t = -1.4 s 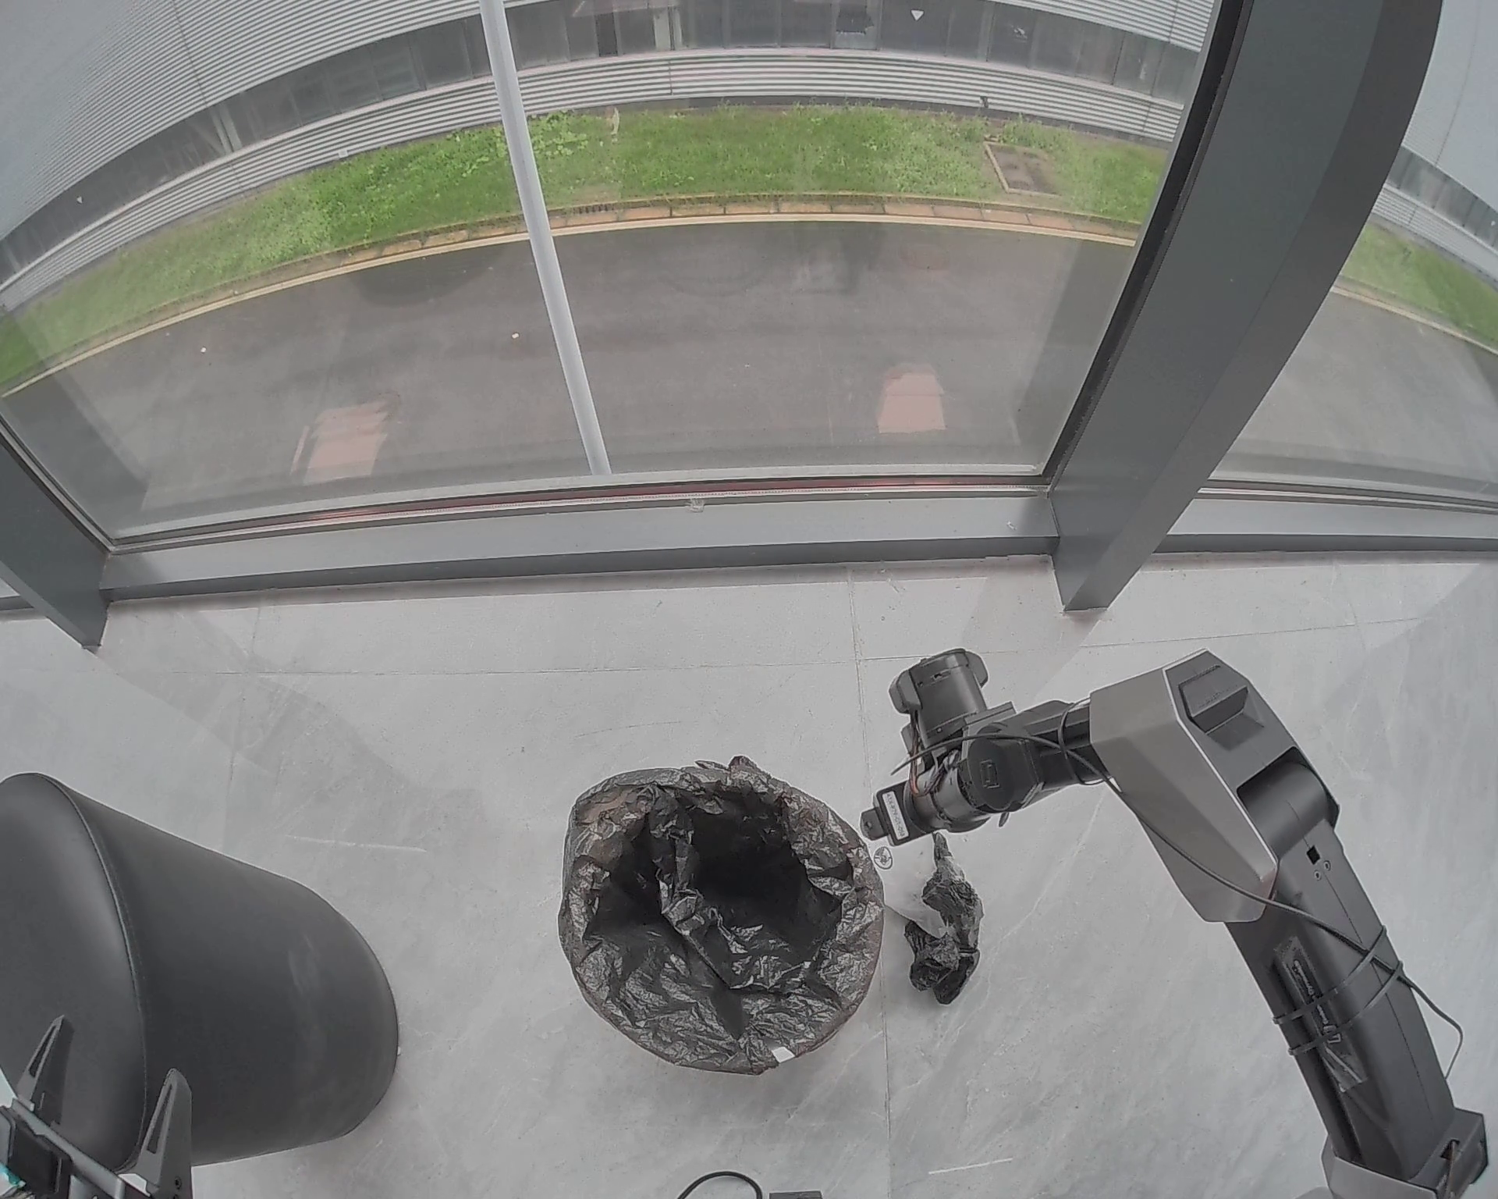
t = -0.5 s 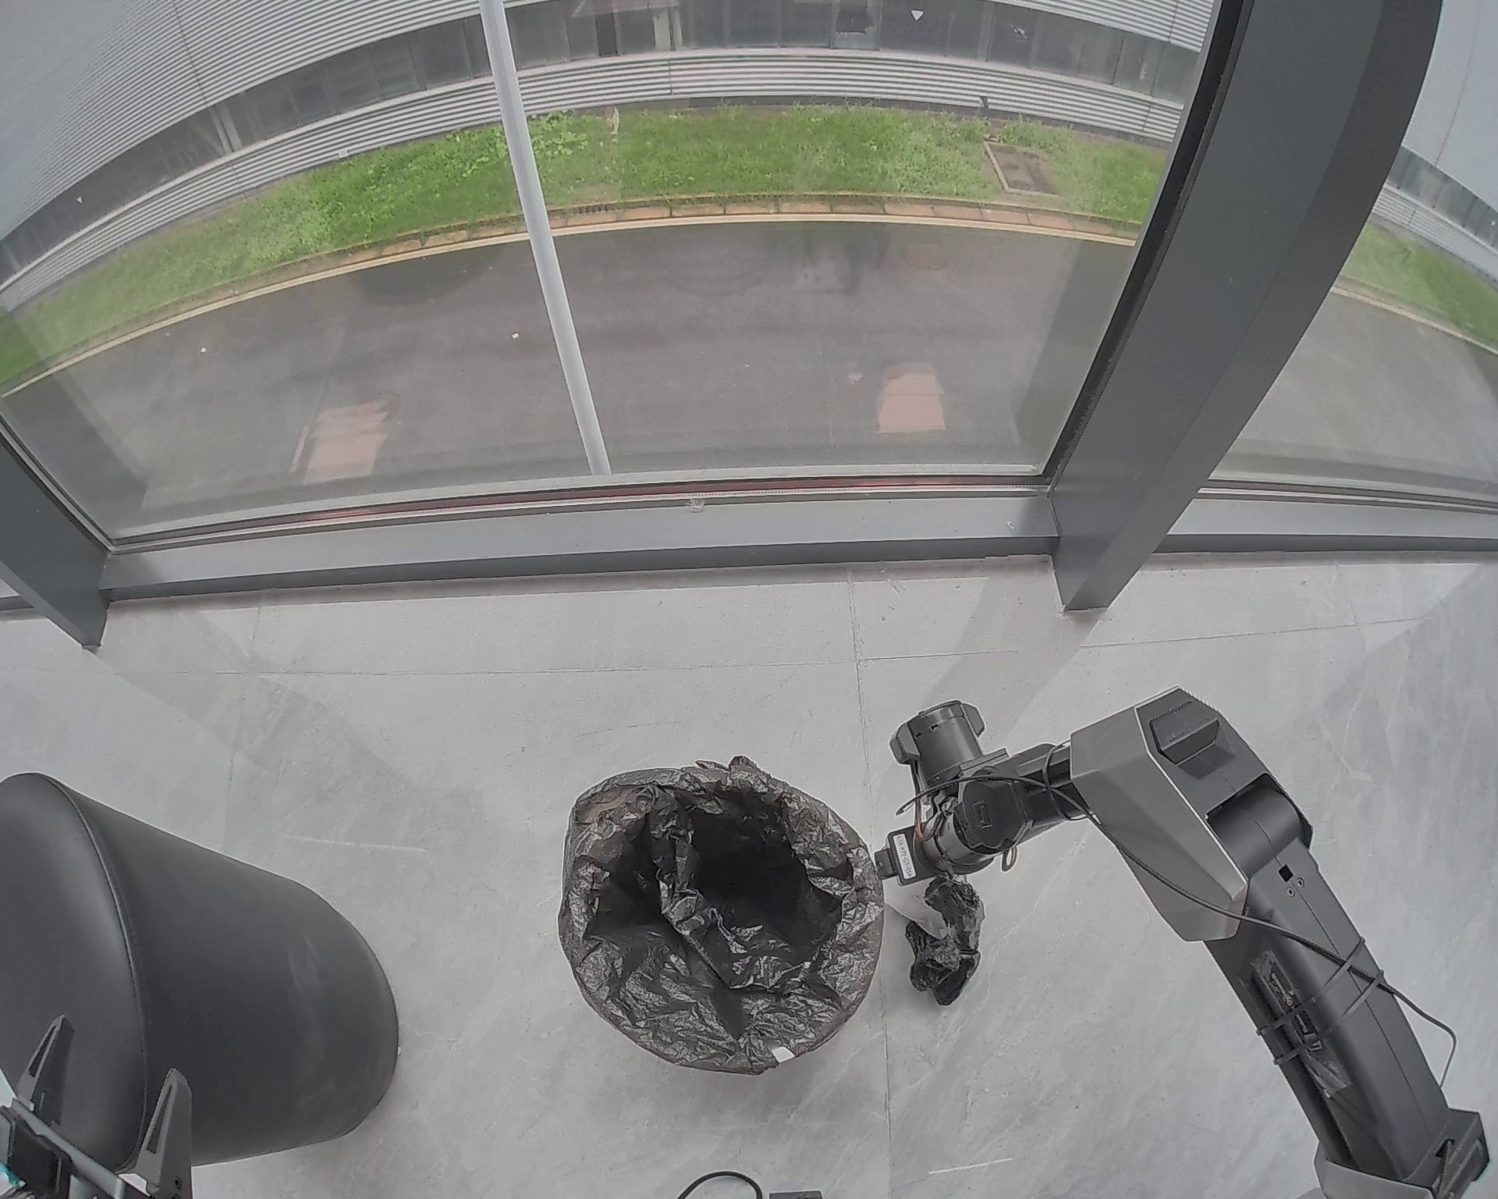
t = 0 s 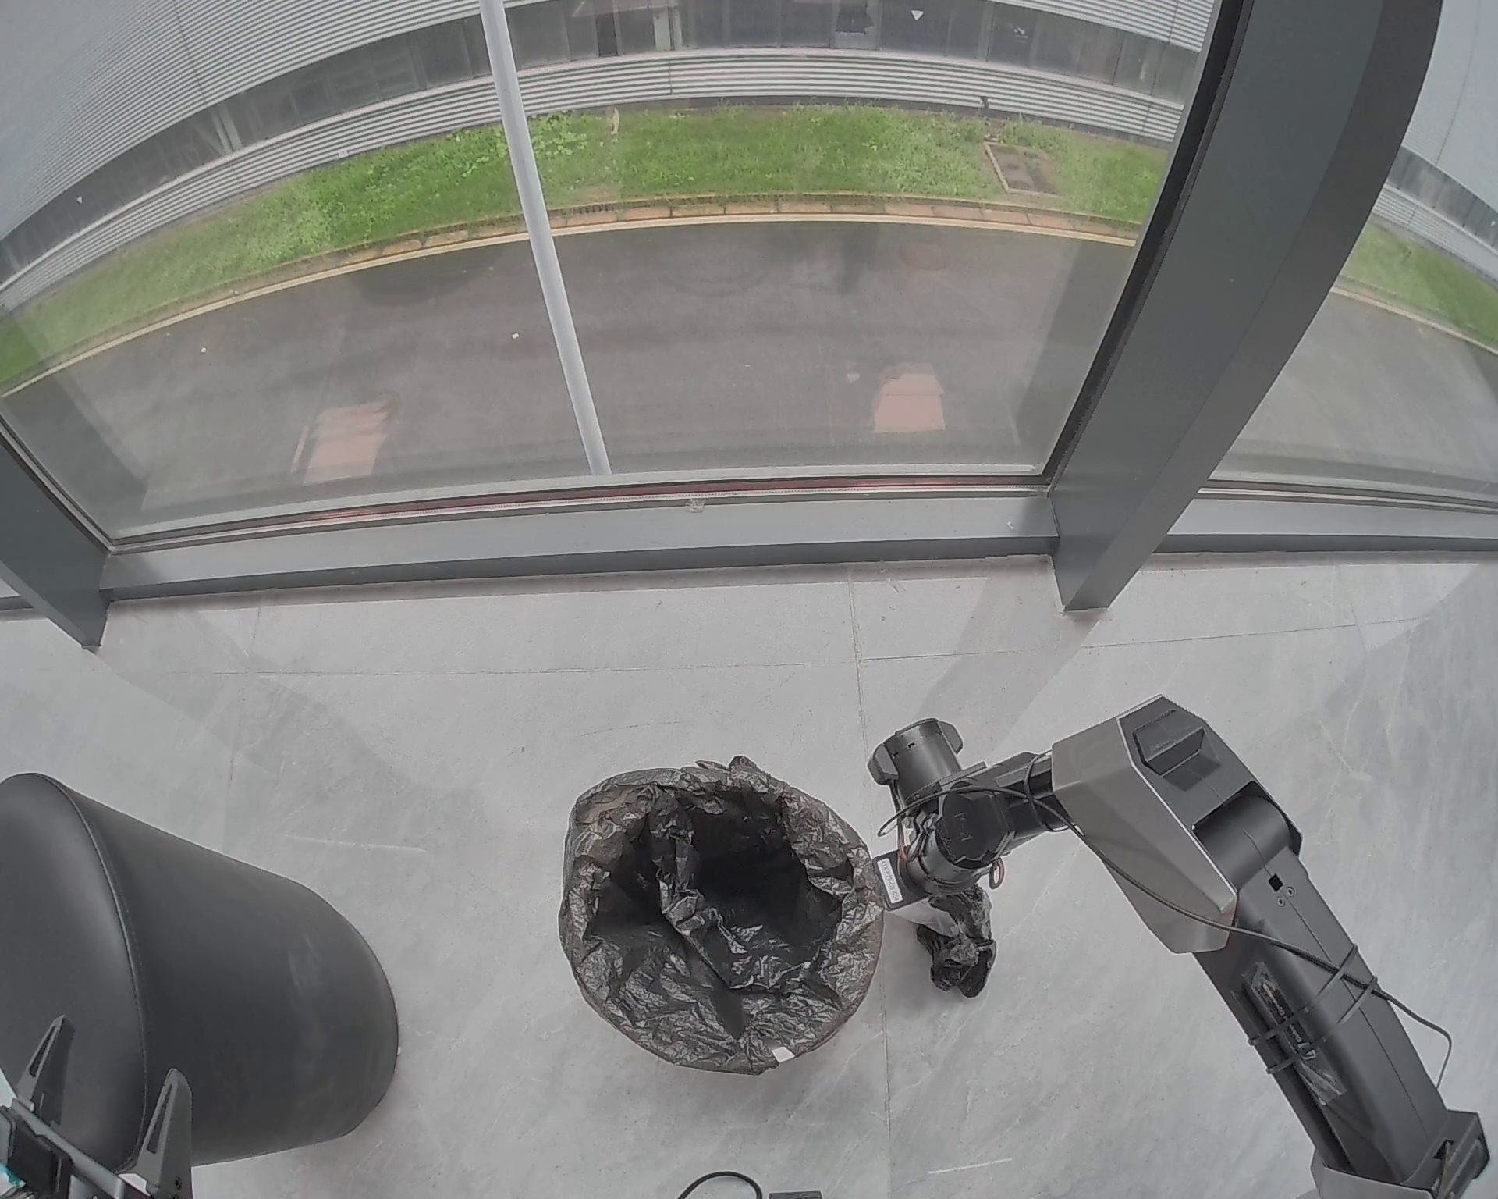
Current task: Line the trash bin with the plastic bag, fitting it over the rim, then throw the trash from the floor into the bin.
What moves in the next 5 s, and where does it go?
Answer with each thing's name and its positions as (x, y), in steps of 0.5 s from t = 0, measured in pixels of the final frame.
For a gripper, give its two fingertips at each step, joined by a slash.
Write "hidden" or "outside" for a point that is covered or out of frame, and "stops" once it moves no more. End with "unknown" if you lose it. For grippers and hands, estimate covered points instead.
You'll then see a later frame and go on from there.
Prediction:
crumpled black plastic: (957, 927) (952, 920) (946, 912) (941, 904) (838, 782) (735, 660) (632, 539) (641, 669) (655, 791) (686, 866) (702, 884)
white printed plastic wrapper: (915, 885) (913, 877) (910, 868) (908, 859) (802, 704) (696, 549) (590, 393) (572, 568) (567, 730) (613, 826) (637, 846)
robot's right gripper: (874, 895)/(960, 864) (879, 912)/(965, 879) (921, 903)/(927, 900) (935, 860)/(941, 858) (994, 654)/(1001, 653) (848, 517)/(859, 515) (635, 436)/(649, 434) (577, 606)/(590, 603) (614, 776)/(625, 773) (670, 879)/(680, 875) (694, 913)/(703, 909)

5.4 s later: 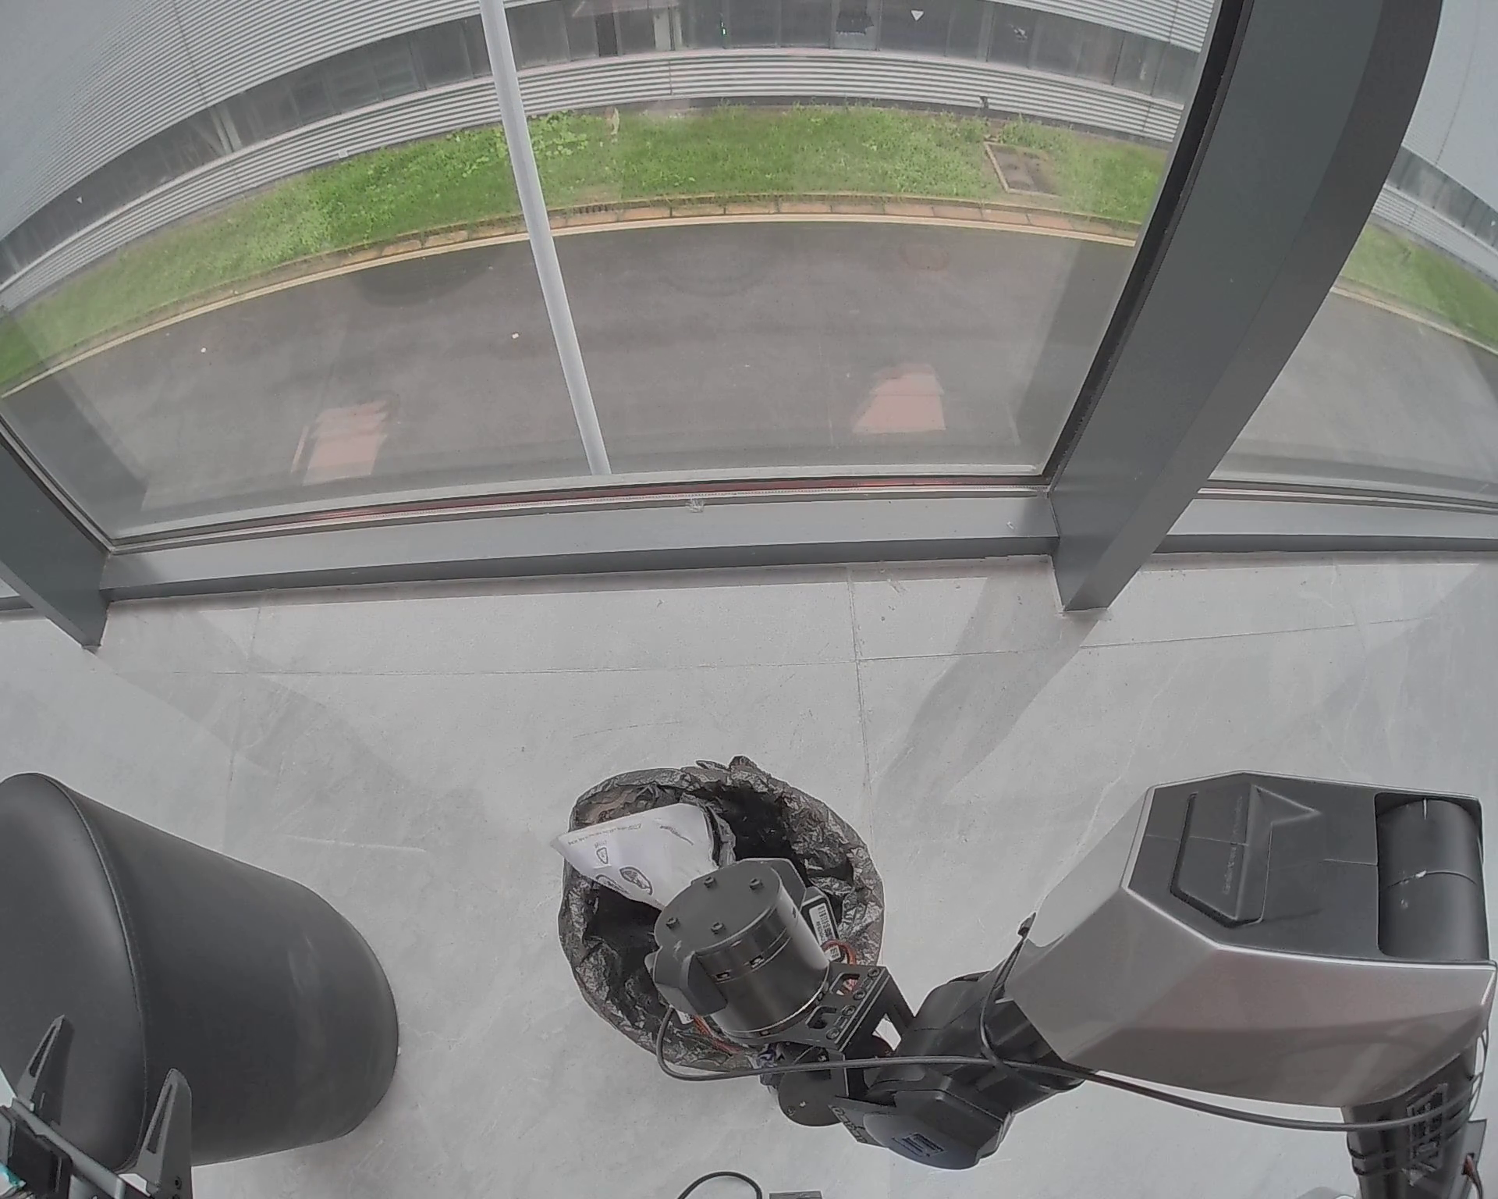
trash bin with black liner: (723, 916) (723, 916) (723, 916) (723, 916) (723, 916) (723, 916) (747, 920) (786, 928) (810, 932) (801, 933) (776, 923)
crumpled black plastic: (714, 899) (698, 902) (691, 913) (695, 921) (695, 922) (698, 926) (720, 934) (754, 946) (775, 953) (768, 953) (746, 941)
white printed plastic wrapper: (655, 862) (728, 881) hidden (740, 907) (744, 908) hidden hidden hidden hidden (825, 936) (806, 920)
robot's right gripper: (699, 906)/(721, 897) (634, 905)/(765, 855) (690, 855)/(703, 850) (686, 835)/(691, 833) (691, 839)/(695, 837) (754, 909)/(758, 908) (789, 959)/(793, 957) (856, 1028)/(860, 1025) (824, 979)/(827, 976) (748, 906)/(752, 904) (694, 899)/(697, 896)

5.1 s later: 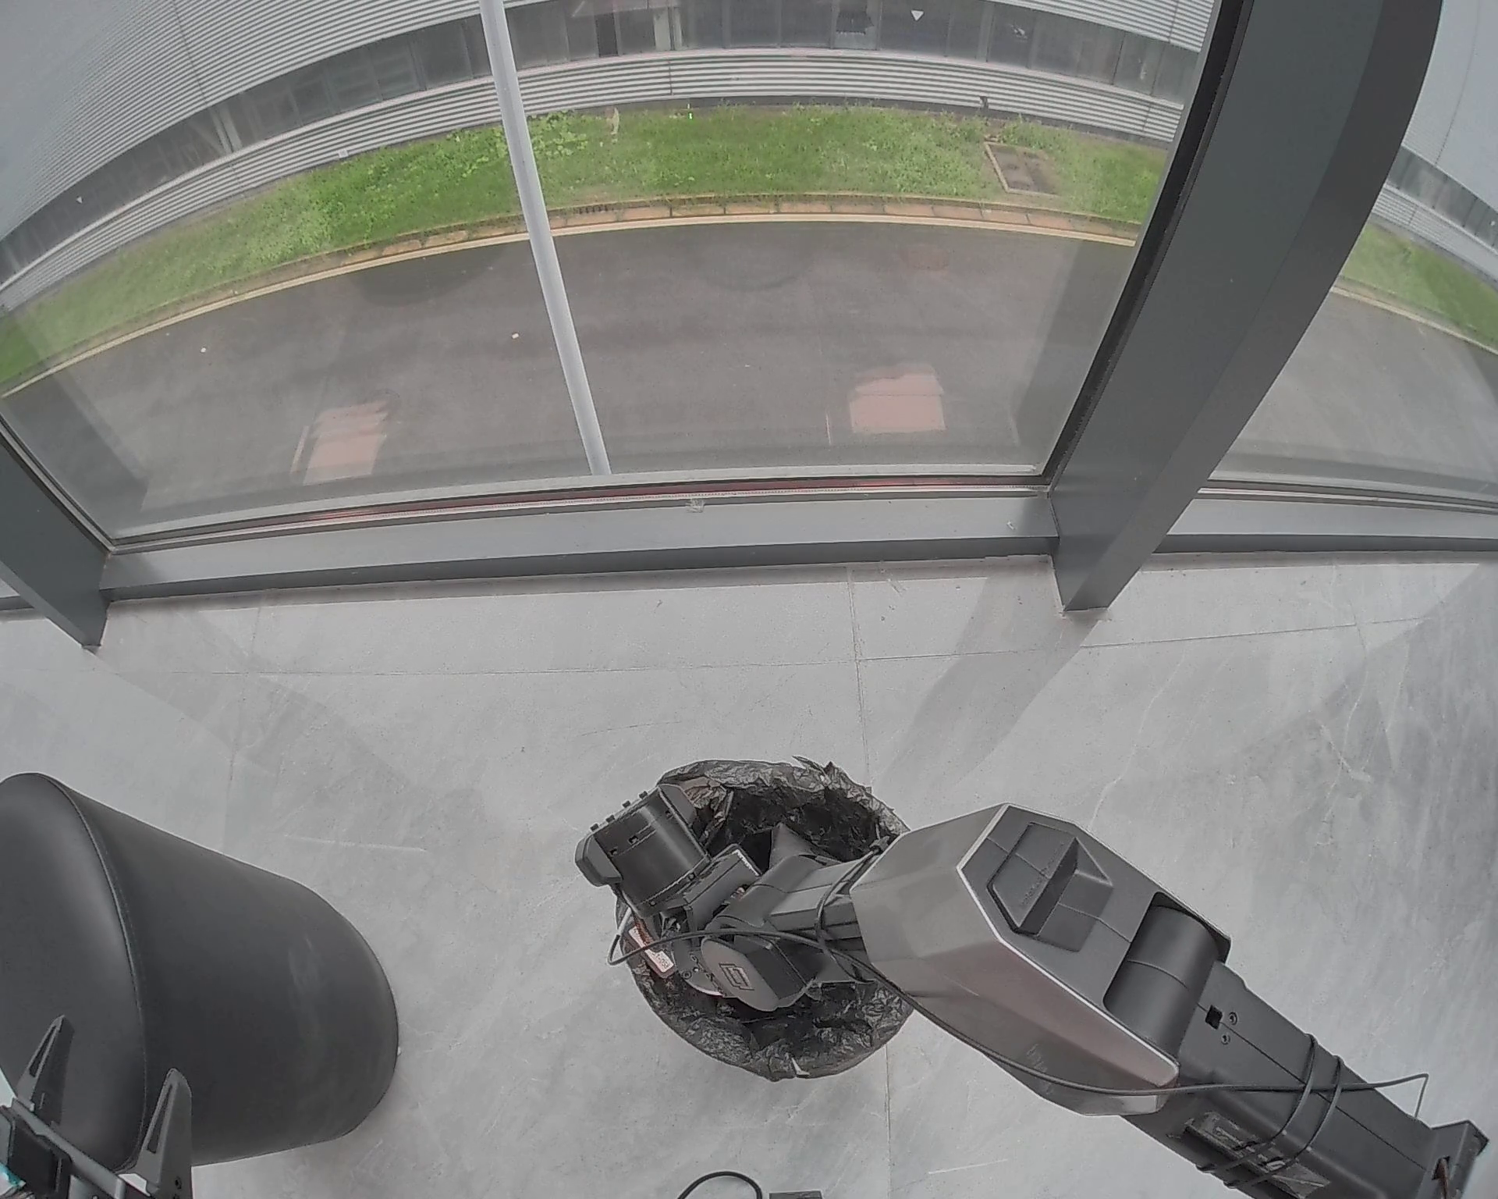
trash bin with black liner: (770, 918) (764, 914) (742, 896) stops
crumpled black plastic: (740, 934) (734, 928) (712, 909) (701, 900) stops
white printed plastic wrapper: (801, 913) hidden hidden hidden hidden (763, 892) stops
robot's right gripper: (686, 892)/(689, 889) (674, 871)/(678, 868) (660, 831)/(664, 829) (648, 820)/(652, 817) (733, 898)/(736, 894) (982, 876)/(985, 870) (1372, 620)/(1375, 612) outside outside outside outside

